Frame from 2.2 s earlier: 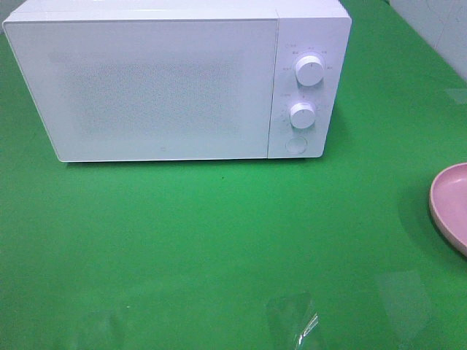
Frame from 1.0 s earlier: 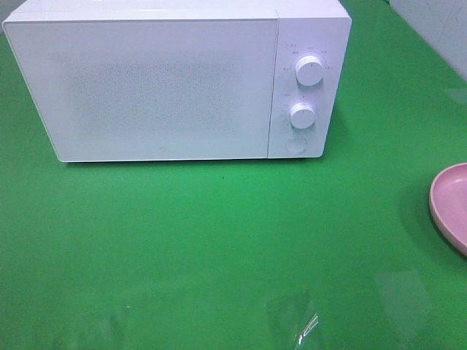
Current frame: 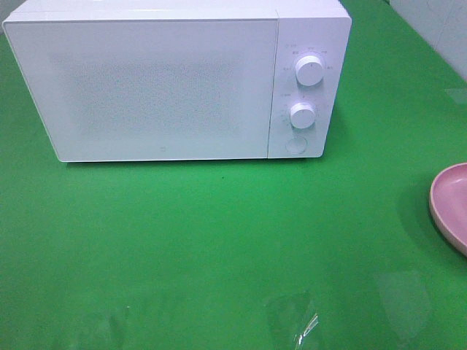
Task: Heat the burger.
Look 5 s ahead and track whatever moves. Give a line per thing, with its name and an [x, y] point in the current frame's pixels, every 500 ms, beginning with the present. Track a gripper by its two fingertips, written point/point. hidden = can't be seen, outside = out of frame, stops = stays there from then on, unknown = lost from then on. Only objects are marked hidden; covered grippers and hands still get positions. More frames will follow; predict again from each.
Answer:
black robot gripper: outside outside [454, 104]/[460, 104] [405, 128]/[411, 128] [355, 144]/[360, 144] [343, 144]/[349, 144] [332, 144]/[337, 144] [326, 142]/[331, 145] [325, 143]/[326, 148] [327, 145]/[327, 151] [318, 146]/[318, 151]

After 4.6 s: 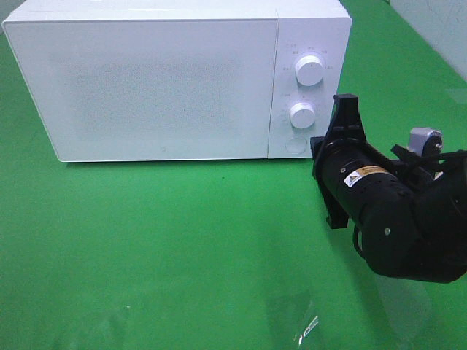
white microwave door: [148, 90] [148, 90] [148, 90] [148, 90] [148, 90] [144, 102] [131, 124] [96, 152] [88, 158] stops
black robot gripper: [328, 146]/[328, 151] [316, 146]/[316, 151] [304, 148]/[304, 153] [301, 144]/[301, 149] [298, 142]/[298, 148] [296, 142]/[296, 147] [294, 141]/[294, 147] [294, 142]/[294, 147] [290, 140]/[290, 145] [286, 155]/[287, 160] [286, 176]/[289, 180]

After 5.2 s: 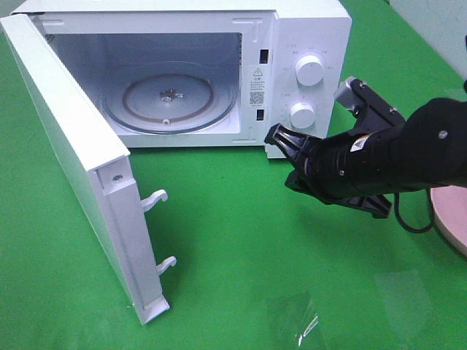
black robot gripper: [286, 182]/[290, 185] [315, 197]/[327, 197] [336, 203]/[373, 191] [378, 212]/[417, 195] [424, 206]/[466, 188] [423, 223]/[466, 206] [428, 224]/[466, 208] [418, 233]/[465, 219] [409, 241]/[465, 232] [422, 238]/[457, 232] [436, 234]/[447, 230]

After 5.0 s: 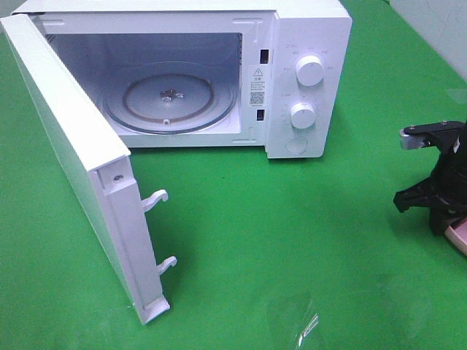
pink plate: [466, 214] hidden hidden hidden hidden hidden [466, 203] [456, 209] [424, 210] [386, 201] [349, 201]
burger: hidden hidden hidden hidden hidden hidden hidden [466, 191] [430, 183] [380, 160] [334, 157]
black robot gripper: [436, 234]/[447, 230] [445, 242]/[454, 238] [453, 250]/[460, 246] [461, 258]/[466, 254] [465, 252]/[466, 248] [466, 248]/[466, 243] [466, 248]/[466, 241] [459, 257]/[461, 247] [436, 261]/[439, 251] [410, 255]/[412, 243] [382, 258]/[384, 247]

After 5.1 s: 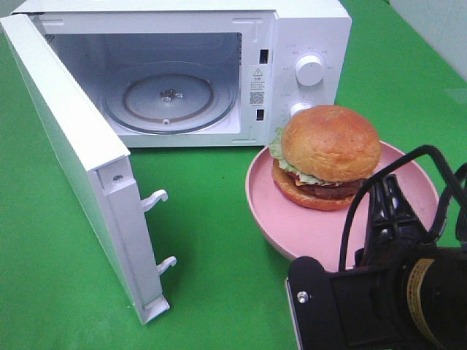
pink plate: [341, 202] [312, 194] [291, 189] [273, 183] [265, 174] [260, 170] [260, 170] [253, 160] [236, 147] [205, 151] [184, 136]
burger: [325, 157] [290, 152] [269, 150] [249, 146] [241, 139] [237, 134] [237, 135] [231, 127] [216, 116] [187, 121] [170, 105]
black robot gripper: [376, 260]/[379, 248] [344, 245]/[348, 234] [334, 235]/[338, 224] [325, 226]/[328, 215] [323, 223]/[318, 214] [321, 222]/[313, 212] [321, 222]/[313, 213] [312, 208]/[306, 199] [293, 190]/[289, 180] [260, 186]/[257, 177] [230, 165]/[228, 156]

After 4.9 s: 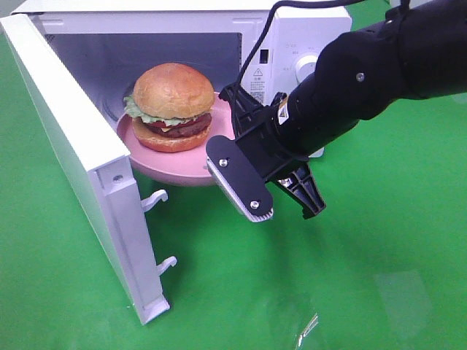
pink plate: [186, 139] [177, 127] [168, 114] [164, 102] [162, 97] [161, 93] [161, 96] stops
burger: [171, 107] [168, 97] [160, 85] [157, 73] [155, 68] [153, 65] [152, 69] [149, 74] stops
black robot gripper: [233, 168]/[231, 159] [217, 152]/[215, 144] [204, 137]/[202, 129] [194, 125]/[192, 117] [188, 120]/[186, 112] [183, 116]/[182, 108] [185, 121]/[182, 108] [187, 126]/[181, 102] [189, 129]/[183, 104] [203, 144]/[197, 113] [218, 165]/[214, 129]

